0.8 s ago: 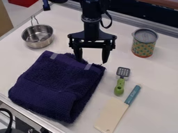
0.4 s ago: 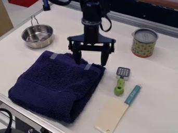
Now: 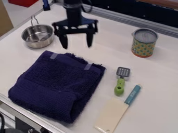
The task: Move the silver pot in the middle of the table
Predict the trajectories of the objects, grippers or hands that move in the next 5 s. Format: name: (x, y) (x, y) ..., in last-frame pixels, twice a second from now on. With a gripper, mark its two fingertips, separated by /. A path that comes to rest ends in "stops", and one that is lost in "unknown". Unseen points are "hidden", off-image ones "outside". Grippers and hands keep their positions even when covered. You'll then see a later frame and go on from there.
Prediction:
silver pot: (38, 36) (38, 36) (38, 36) (38, 36) (38, 35) (38, 35) (38, 34) (47, 30) (67, 33) (84, 41) (86, 44)
black robot gripper: (66, 49)/(90, 47) (46, 35)/(66, 30) (42, 33)/(61, 29) (44, 37)/(61, 33) (46, 39)/(60, 36) (49, 36)/(57, 35) (51, 33)/(55, 32) (59, 28)/(63, 27) (78, 31)/(81, 29) (94, 40)/(97, 37) (91, 36)/(97, 31)

